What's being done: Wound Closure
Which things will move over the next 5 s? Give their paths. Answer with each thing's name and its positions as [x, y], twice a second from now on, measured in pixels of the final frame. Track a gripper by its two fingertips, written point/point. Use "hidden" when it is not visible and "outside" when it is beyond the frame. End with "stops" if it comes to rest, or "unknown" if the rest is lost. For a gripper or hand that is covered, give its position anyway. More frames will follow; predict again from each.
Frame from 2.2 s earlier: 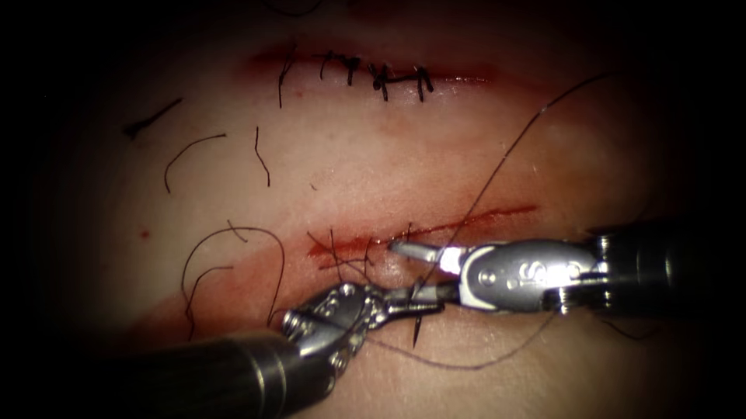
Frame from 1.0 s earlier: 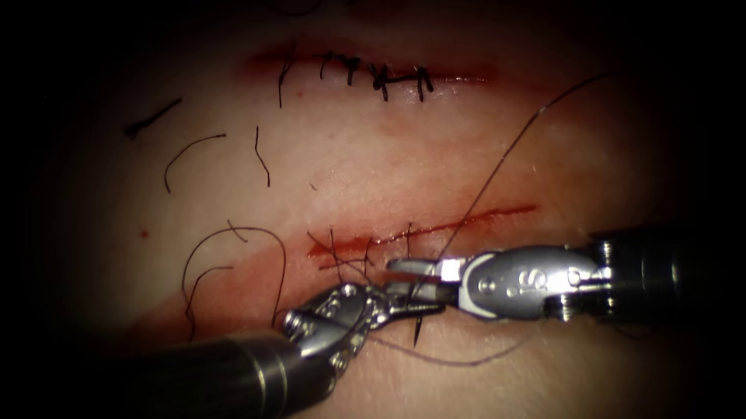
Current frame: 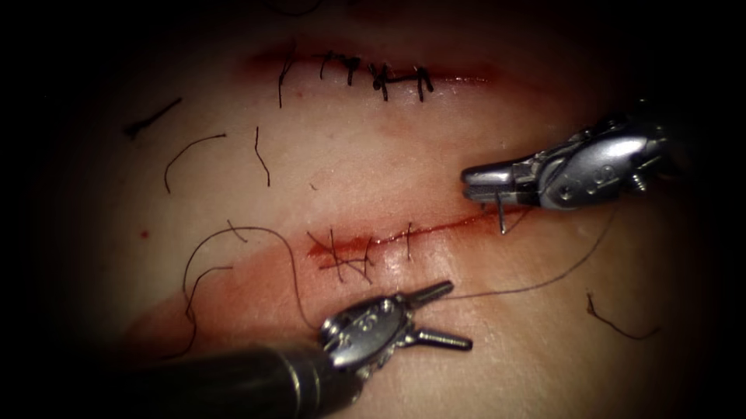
curved suture needle: [501, 209] [469, 209] [466, 219] [467, 220] [467, 218] [465, 219] [458, 238] [463, 247] [466, 246] [468, 244] [468, 239]
left gripper: [452, 285]/[472, 346] [460, 286]/[478, 346] [460, 286]/[479, 346] [459, 286]/[478, 346] [458, 286]/[478, 346] [459, 286]/[478, 346] [458, 286]/[477, 346] [457, 287]/[476, 346] [454, 285]/[472, 340] [450, 281]/[468, 333] [441, 269]/[458, 310]
right gripper: [462, 175]/[464, 193] [429, 173]/[432, 190] [427, 185]/[430, 200] [429, 186]/[432, 202] [429, 184]/[432, 200] [427, 185]/[430, 200] [422, 206]/[424, 220] [429, 214]/[432, 228] [433, 215]/[435, 229] stops

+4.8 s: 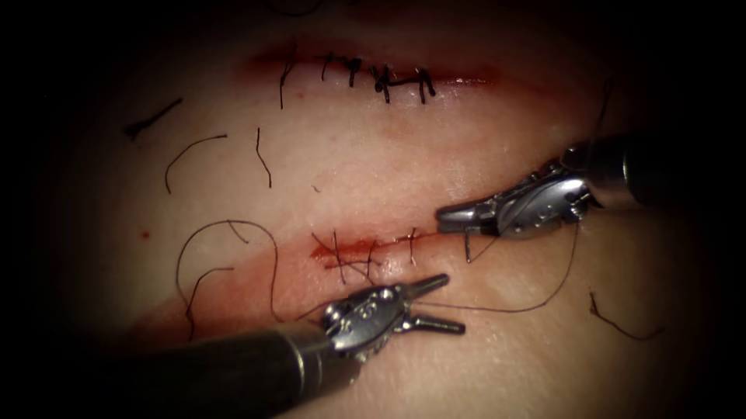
curved suture needle: [470, 242] [466, 237] [463, 232] [460, 215] [456, 199] [454, 195] [451, 192] [447, 190] [444, 189] [442, 193] [443, 198]
long black suture thread: [404, 237] [403, 228] [402, 223] [402, 210] [397, 200] [394, 196] [392, 194] [389, 191] [384, 187] [375, 183] [365, 183]
left gripper: [448, 279]/[465, 329] [437, 264]/[451, 289] [453, 270]/[465, 292] stops
right gripper: [436, 214]/[438, 228] [434, 209]/[436, 225] [430, 207]/[432, 222] [428, 197]/[431, 213] [425, 183]/[428, 199] [422, 181]/[426, 199] [419, 176]/[423, 193] [416, 168]/[419, 186] [411, 163]/[414, 180] [404, 164]/[407, 179] [400, 173]/[403, 186]

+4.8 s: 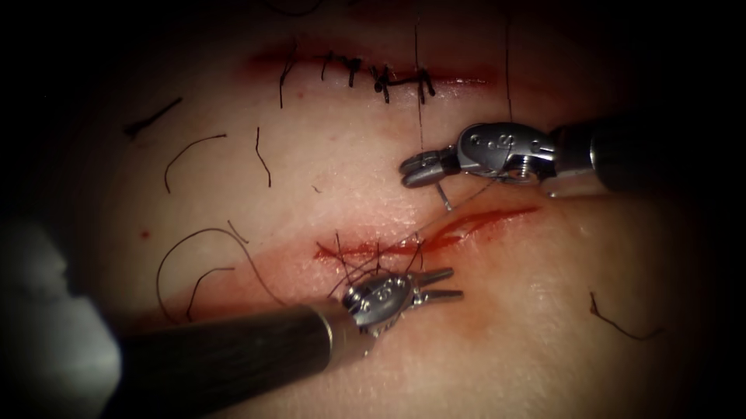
curved suture needle: [442, 196] [444, 201] [444, 196] [446, 191] [447, 198] [449, 205] [455, 218] [463, 233] [464, 237] [457, 227] [457, 226]
long black suture thread: [369, 182] [361, 185] [362, 182] [366, 182] [368, 187] [370, 191] [375, 199] [381, 208] stops
right gripper: [401, 169]/[403, 182] [400, 176]/[402, 189] [401, 169]/[403, 183] [402, 154]/[404, 167] [408, 167]/[410, 179] [414, 180]/[415, 191] [422, 196]/[423, 206] [431, 212]/[432, 223] [437, 206]/[438, 236] [439, 174]/[440, 210] [423, 170]/[424, 194]

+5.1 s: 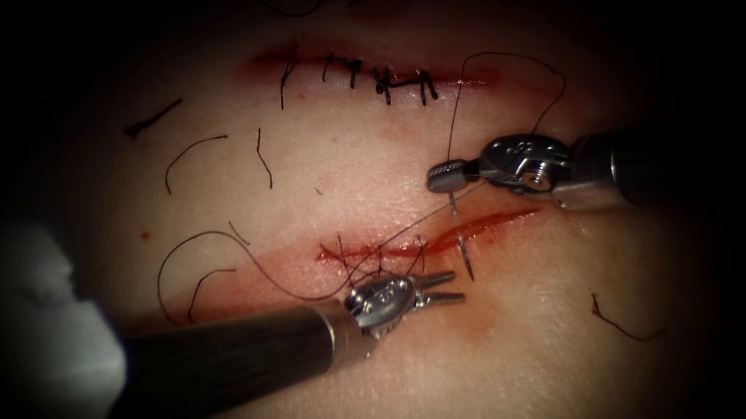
curved suture needle: [457, 226] [459, 239] [462, 242] [463, 241] [464, 243] [463, 243] [462, 242] [460, 243] [458, 260] [468, 290] [468, 286]
long black suture thread: [382, 204] [382, 207] [376, 206] [375, 204] [375, 204] [375, 203] [374, 203] [373, 204] [375, 214] [375, 229] [375, 229]
left gripper: [455, 275]/[465, 298] [455, 276]/[465, 299] [456, 276]/[466, 300] [460, 267]/[475, 303] [464, 253]/[483, 307] [472, 249]/[490, 303] [480, 248]/[495, 296] [486, 253]/[498, 291] [487, 288]/[492, 303] [502, 325]/[507, 341] [502, 320]/[506, 337]
right gripper: [428, 175]/[429, 186] [431, 192]/[431, 204] [439, 178]/[437, 209] [470, 176]/[467, 211] [480, 182]/[477, 216] [479, 184]/[476, 219] [477, 185]/[474, 221] [479, 189]/[476, 225] [496, 208]/[494, 243] [512, 235]/[511, 272] [518, 257]/[516, 296]

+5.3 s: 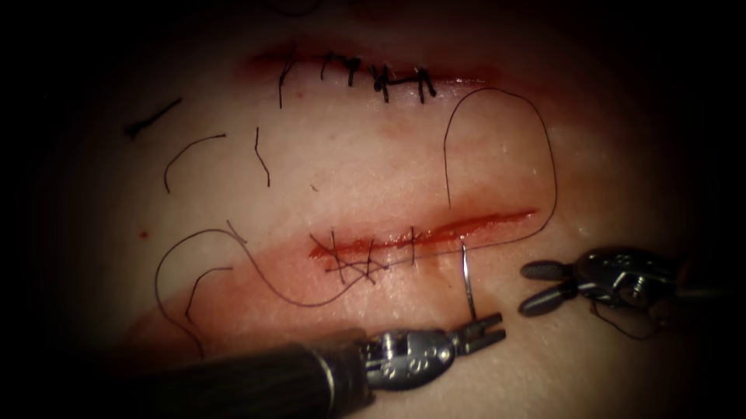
curved suture needle: [469, 283] [485, 296] [478, 285] [470, 281] [469, 277] [474, 276] [473, 274] stops
long black suture thread: [375, 229] [375, 247] [375, 249] [373, 250] [373, 247] [373, 245] [372, 244] [372, 249] stops
left gripper: [501, 317]/[506, 334] [522, 333]/[526, 353] [513, 320]/[516, 340] [510, 319]/[513, 338] stops
right gripper: [521, 270]/[520, 311] [521, 262]/[520, 301] [509, 253]/[513, 293] [478, 254]/[485, 290] [502, 279]/[513, 318] [497, 255]/[509, 293] [487, 195]/[494, 233] [466, 217]/[472, 256] [463, 234]/[466, 271] [461, 241]/[462, 275] [454, 249]/[456, 273]

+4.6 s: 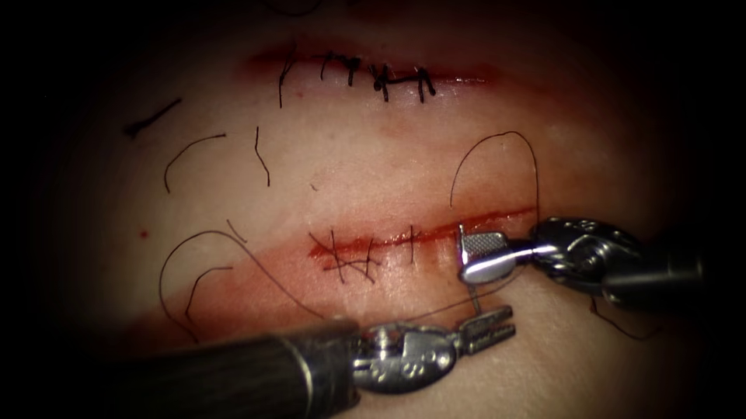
curved suture needle: [467, 272] [469, 275] [470, 278] [472, 252] [474, 227] [471, 213] [466, 206] [460, 203] [454, 203] stops
long black suture thread: [373, 251] [373, 251] [373, 251] [374, 251] [375, 250] [373, 250] [370, 249] [364, 249] [357, 248] stops
left gripper: [512, 311]/[514, 332] [511, 314]/[513, 335] [509, 318]/[513, 338] [486, 264]/[489, 280] [463, 210]/[464, 222] [446, 200]/[447, 209] [433, 218]/[434, 226] [432, 225]/[433, 232] [440, 223]/[441, 230] stops
right gripper: [460, 242]/[462, 276] [452, 251]/[454, 273] [444, 260]/[446, 270] [448, 223]/[450, 234] [453, 186]/[453, 197] [451, 167]/[451, 180] [444, 159]/[444, 174] [437, 157]/[437, 174] [429, 160]/[429, 176] [421, 163]/[421, 179] [418, 171]/[418, 186]

